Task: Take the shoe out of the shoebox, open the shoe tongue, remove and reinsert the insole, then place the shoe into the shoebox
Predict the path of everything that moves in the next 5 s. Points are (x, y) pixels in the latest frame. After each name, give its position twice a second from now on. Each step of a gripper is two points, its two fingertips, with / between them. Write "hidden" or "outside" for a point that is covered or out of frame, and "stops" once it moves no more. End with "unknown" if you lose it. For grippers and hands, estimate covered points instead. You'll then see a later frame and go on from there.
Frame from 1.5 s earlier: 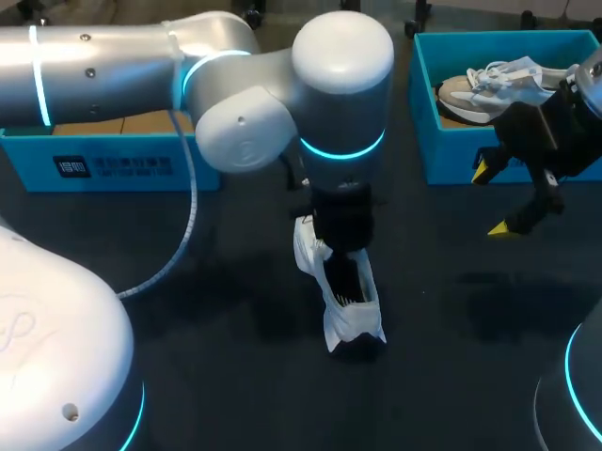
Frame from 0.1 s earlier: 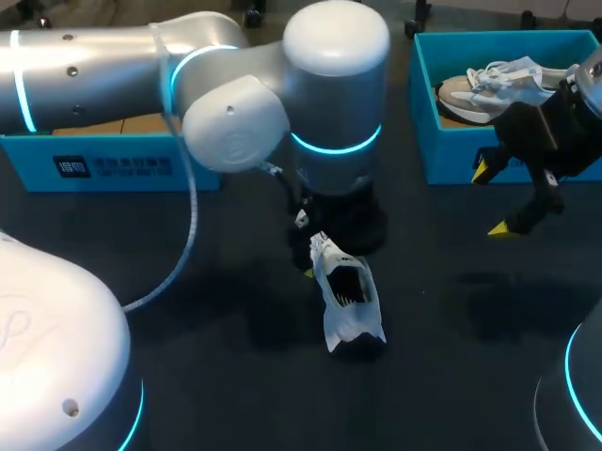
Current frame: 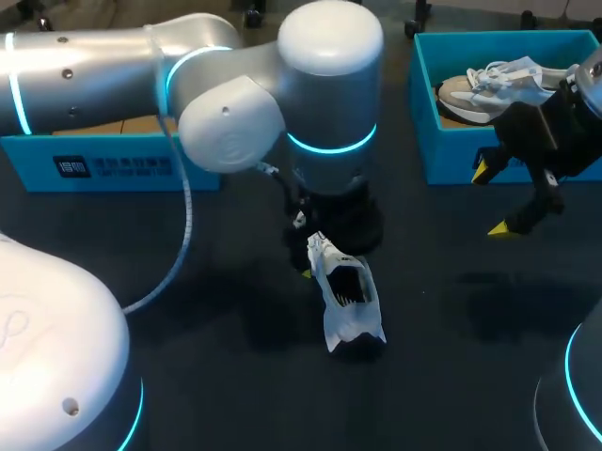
white sneaker with black logo: (338, 284) (338, 284) (338, 284) (338, 284) (338, 284) (337, 283) (332, 266) (327, 222) (323, 179) (325, 138) (294, 111)
robot's left gripper: (351, 242)/(310, 271) (352, 237)/(322, 276) (355, 250)/(352, 297) (347, 274)/(362, 325) (351, 294)/(366, 345) (353, 315)/(367, 356) (356, 335)/(359, 343) (351, 292)/(354, 299) (345, 242)/(346, 249) (342, 198)/(342, 205) (296, 167)/(295, 174)

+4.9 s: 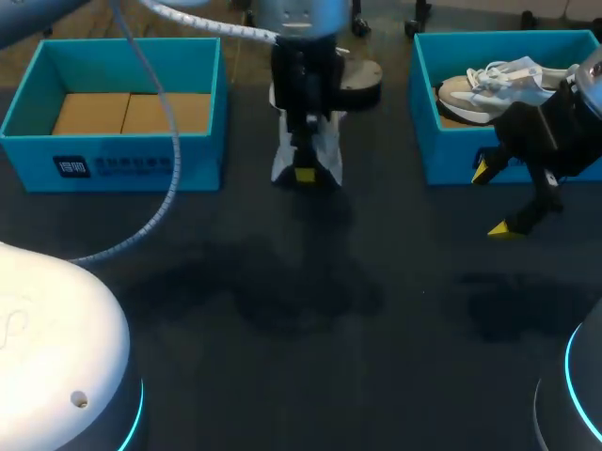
white sneaker with black logo: (307, 115) (241, 96) (176, 76) (115, 61) (68, 53) (49, 45) (52, 43) (57, 42) (63, 42) (71, 38) (81, 50)
robot's left gripper: (308, 172)/(307, 178) (242, 148)/(240, 154) (168, 135)/(165, 141) (97, 112)/(94, 118) (55, 102)/(53, 107) (32, 92)/(29, 98) (27, 88)/(24, 93) (29, 84)/(26, 89) (23, 80)/(17, 84) (6, 64)/outside (2, 55)/outside

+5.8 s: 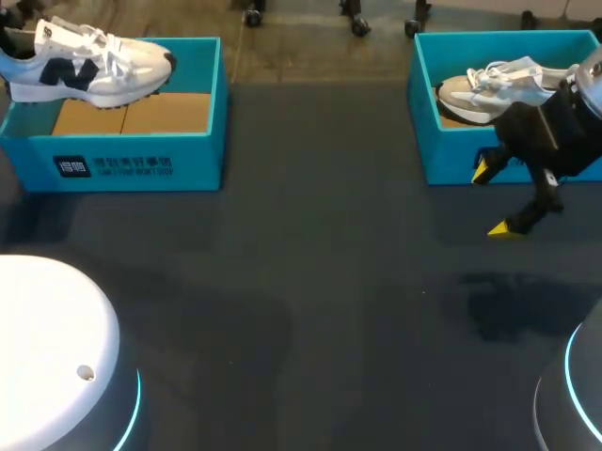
white sneaker with black logo: (85, 67) (90, 58) (98, 68) (106, 85) (113, 100) (120, 115) (121, 123) (122, 128) (124, 134) stops
robot's left gripper: (6, 67)/outside (13, 61)/(5, 61) (27, 75)/(19, 74) (38, 92)/(30, 92) (50, 108)/(43, 108) (49, 125)/(42, 124) (49, 137)/(42, 137) (50, 144)/(42, 143) (55, 151)/(48, 151) (57, 154)/(50, 153) (72, 153)/(38, 150)

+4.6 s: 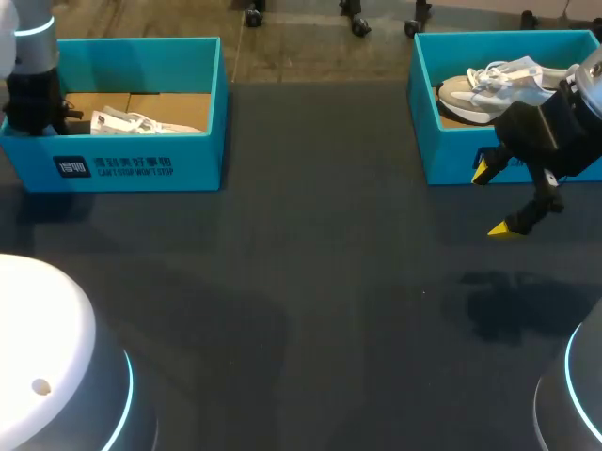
robot's left gripper: (58, 154)/(49, 153) (75, 150)/(37, 147) (71, 142)/(31, 139) (65, 123)/(20, 119) (55, 99)/(10, 97) (46, 80)/outside (45, 83)/outside stops
robot's right gripper: (493, 235)/(478, 187) (493, 235)/(478, 187) (493, 235)/(478, 187) (493, 235)/(478, 187) (501, 216)/(495, 174) (523, 169)/(535, 140) (543, 109)/(571, 89) (540, 109)/(574, 90) (556, 95)/outside (551, 59)/(600, 63) (553, 55)/(600, 57)

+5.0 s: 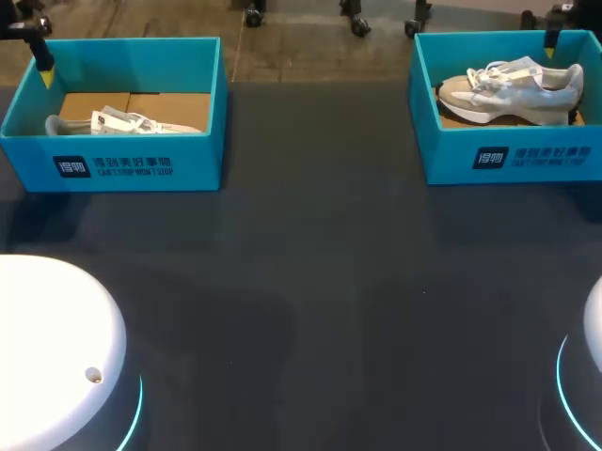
white and beige sneaker: (511, 95) (511, 95) (511, 95) (511, 95) (511, 95) (513, 87) (516, 65) (514, 40) (498, 31) (465, 46) (429, 69)
robot's right gripper: (553, 55)/(600, 57) (558, 69)/(591, 72) (562, 75)/(591, 78) (563, 86)/(587, 87) (562, 96)/(588, 97) (574, 98)/(582, 98) (586, 72)/(594, 71) (589, 40)/(598, 39) (580, 23)/(589, 22) (551, 32)/(560, 31) (515, 58)/(524, 57)

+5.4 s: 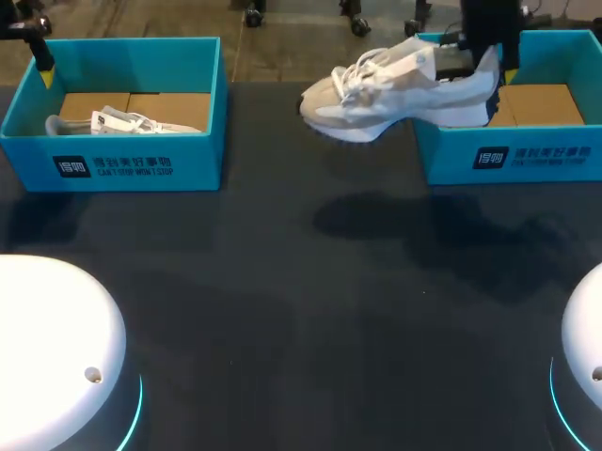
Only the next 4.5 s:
white and beige sneaker: (400, 93) (362, 127) (326, 169) (332, 182) (331, 197) (332, 229) (324, 268) (319, 282) stops
robot's right gripper: (494, 83)/(504, 82) (460, 118)/(470, 117) (428, 163)/(438, 162) (434, 182)/(444, 182) (435, 185)/(446, 185) (429, 230)/(438, 230) (416, 271)/(425, 271) (405, 287)/(414, 287) (389, 288)/(418, 289) (373, 269)/(426, 265)

